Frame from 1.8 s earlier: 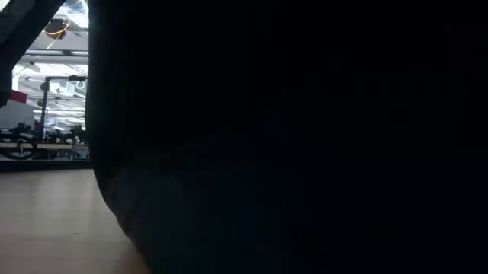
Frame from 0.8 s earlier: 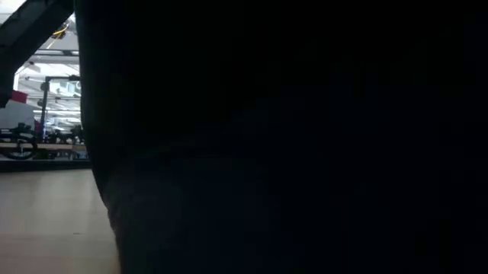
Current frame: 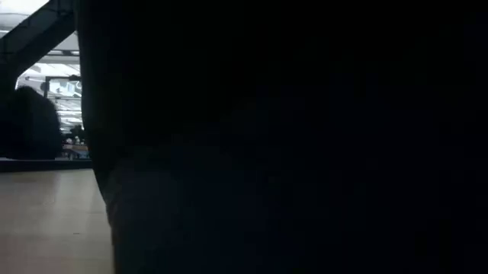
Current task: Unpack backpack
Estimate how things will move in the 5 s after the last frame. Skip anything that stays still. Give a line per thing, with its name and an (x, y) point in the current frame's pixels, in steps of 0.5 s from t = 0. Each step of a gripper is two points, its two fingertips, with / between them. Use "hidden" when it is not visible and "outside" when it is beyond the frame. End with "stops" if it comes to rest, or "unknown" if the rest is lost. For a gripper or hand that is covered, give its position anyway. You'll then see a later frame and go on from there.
dark blue backpack: (288, 135) (291, 135) (310, 133) (321, 131) (305, 132) (299, 132) (305, 130) stops
left gripper: outside outside outside outside outside (238, 89)/(247, 87) (245, 75)/(259, 74) (294, 65)/(325, 63) (331, 65)/(377, 61) (340, 73)/(376, 69) (344, 72)/(360, 70)

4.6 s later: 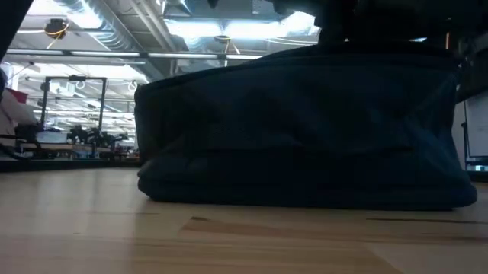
left gripper: (342, 75)/(374, 72) (345, 72)/(357, 70) (335, 59)/(345, 59) (331, 58)/(340, 58) (331, 58)/(340, 58) (331, 58)/(340, 58) (331, 58)/(340, 58) (328, 58)/(343, 55) (324, 70)/(362, 65) (339, 88)/(412, 80) (305, 148)/(431, 122)

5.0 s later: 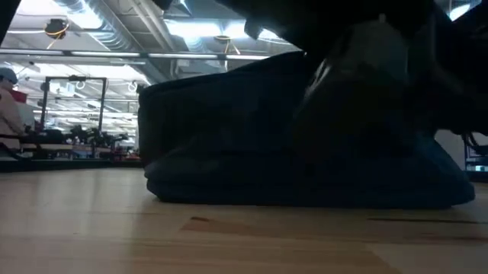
dark blue backpack: (307, 134) (305, 135) (305, 139) (302, 139) (286, 143) (286, 143) (273, 141) (250, 142) stops
left gripper: (305, 148)/(431, 122) (309, 156)/(469, 133) (314, 209)/(483, 166) (316, 210)/(474, 152) (335, 186)/(462, 151) (332, 148)/(385, 148) (303, 148)/(342, 154) (259, 156)/(309, 166) (291, 118)/(332, 121) (335, 133)/(361, 131) (344, 133)/(362, 131)
right gripper: outside outside outside outside outside (442, 163)/(436, 149) (377, 171)/(377, 158) (349, 161)/(351, 146) (352, 157)/(352, 144) (352, 134)/(351, 123) (353, 133)/(351, 122)

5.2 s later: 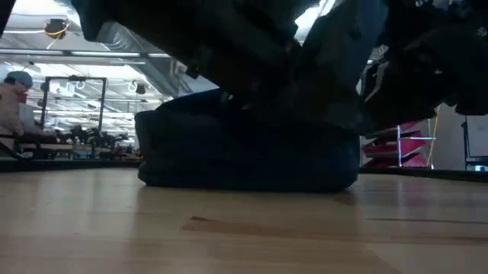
dark blue backpack: (249, 142) (249, 142) (250, 143) (250, 143) (250, 143) (249, 134) (249, 131) (247, 133) (249, 133) (252, 133) (253, 136)
left gripper: (347, 133)/(362, 131) (347, 133)/(358, 132) (335, 142)/(343, 140) (335, 143)/(343, 142) (334, 133)/(342, 132) (305, 82)/(312, 81) (296, 70)/(304, 69) (291, 74)/(299, 72) (270, 81)/(277, 79) (246, 88)/(252, 87) (199, 97)/(205, 95)
right gripper: (354, 132)/(351, 122) (354, 132)/(351, 122) (346, 132)/(343, 122) (345, 135)/(342, 126) (372, 127)/(367, 118) (345, 83)/(341, 70) (324, 93)/(321, 72) (321, 95)/(320, 79) (326, 94)/(324, 83) (331, 94)/(329, 85) (337, 99)/(335, 90)

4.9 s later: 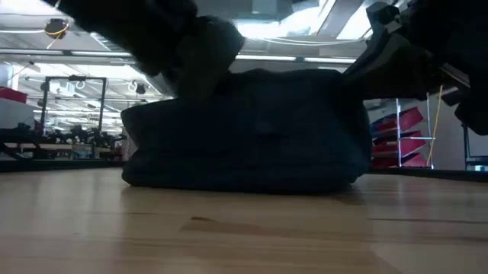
dark blue backpack: (252, 135) (261, 143) (314, 143) (355, 141) (360, 142) (366, 143) (366, 145) (366, 145) (367, 143) stops
left gripper: (206, 96)/(212, 94) (174, 101)/(175, 98) (169, 107)/(169, 101) (191, 110)/(190, 104) (216, 114)/(218, 108) (241, 117)/(246, 113) (250, 125)/(258, 120) (250, 125)/(258, 120) (248, 125)/(256, 120) stops
right gripper: (332, 95)/(331, 86) (354, 113)/(352, 104) (423, 114)/(421, 105) outside outside (303, 59)/(298, 52) (263, 100)/(255, 88) (278, 118)/(261, 108) (286, 115)/(272, 107) (293, 112)/(283, 106) (297, 110)/(290, 105)

